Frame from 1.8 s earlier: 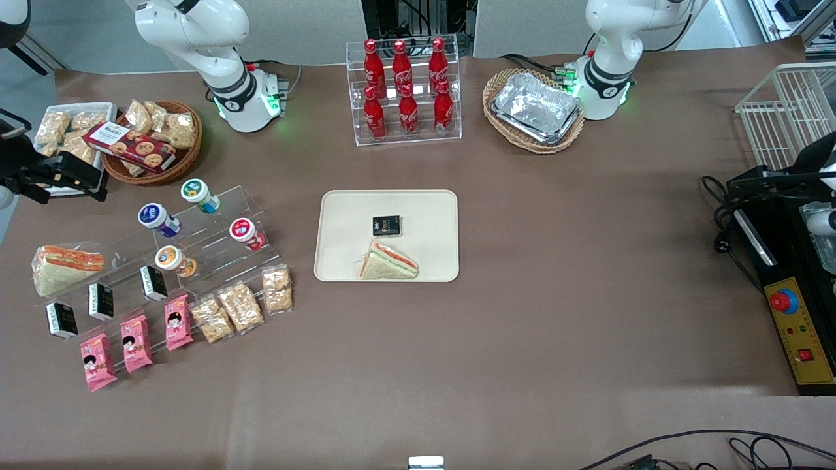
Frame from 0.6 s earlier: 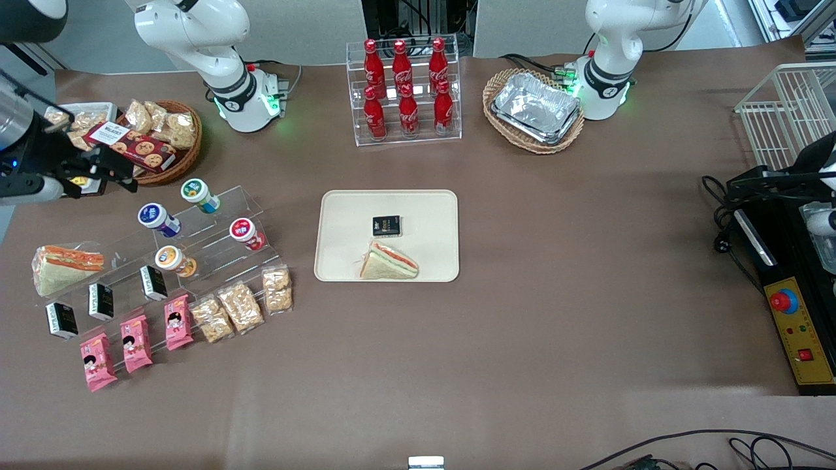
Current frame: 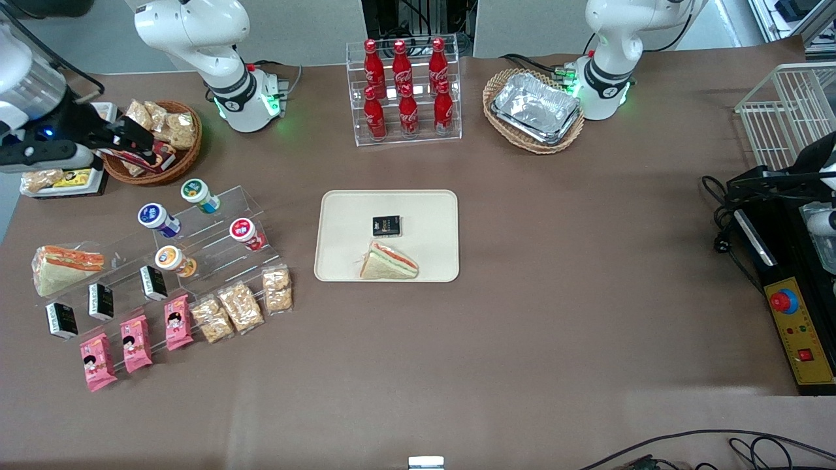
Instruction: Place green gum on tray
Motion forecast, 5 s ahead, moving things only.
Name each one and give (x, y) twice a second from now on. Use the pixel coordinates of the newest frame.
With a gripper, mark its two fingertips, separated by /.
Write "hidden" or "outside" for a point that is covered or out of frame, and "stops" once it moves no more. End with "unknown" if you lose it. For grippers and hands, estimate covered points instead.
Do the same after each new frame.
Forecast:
green-lidded gum bottle: (200, 196) (200, 196) (200, 196) (200, 196) (200, 196) (200, 196) (200, 196) (200, 196) (200, 196) (181, 182) (168, 152)
gripper: (106, 167)/(154, 161) (140, 184)/(183, 180) (160, 196)/(200, 194) (168, 199)/(207, 197) (168, 199)/(205, 195) (170, 198)/(206, 194) (176, 194)/(212, 190) (182, 195)/(213, 191) (188, 196)/(210, 193) (169, 184)/(193, 181) (143, 148)/(173, 143)

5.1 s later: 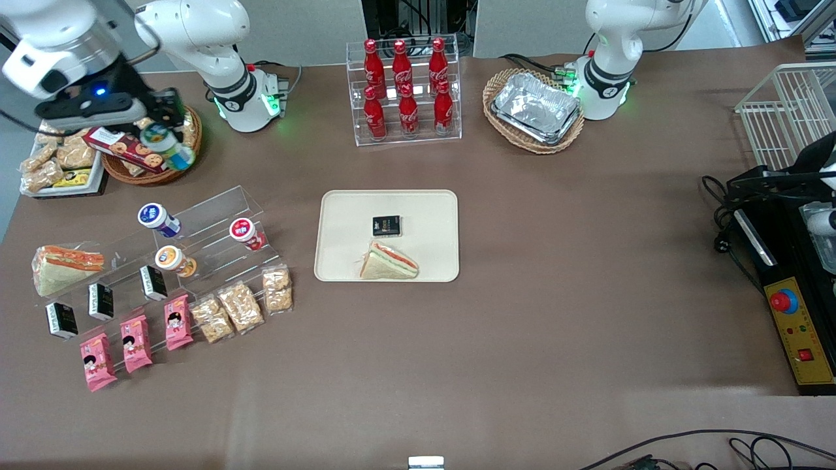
green-lidded gum bottle: (167, 146) (240, 144) (273, 162) (305, 178) (319, 191) (332, 200) (341, 204) stops
gripper: (151, 144)/(182, 139) (226, 140)/(256, 139) (262, 158)/(290, 159) (299, 171)/(323, 174) (313, 184)/(335, 187) (324, 198)/(344, 202) (331, 201)/(350, 204) (334, 199)/(353, 202) (335, 200)/(353, 203) (336, 202)/(354, 205) (329, 200)/(358, 205)

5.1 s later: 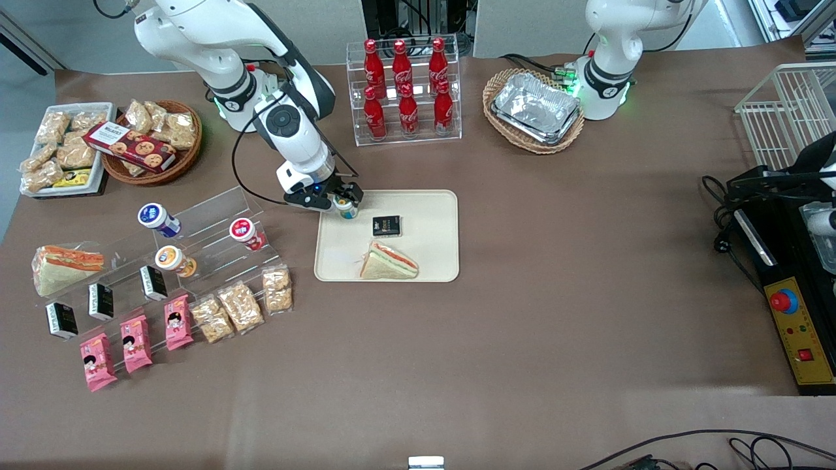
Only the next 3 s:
gripper: (328, 200)/(357, 206) (327, 202)/(356, 207) (322, 200)/(351, 207) (318, 183)/(350, 192) (307, 133)/(348, 136) (221, 130)/(270, 125) (102, 174)/(155, 167)

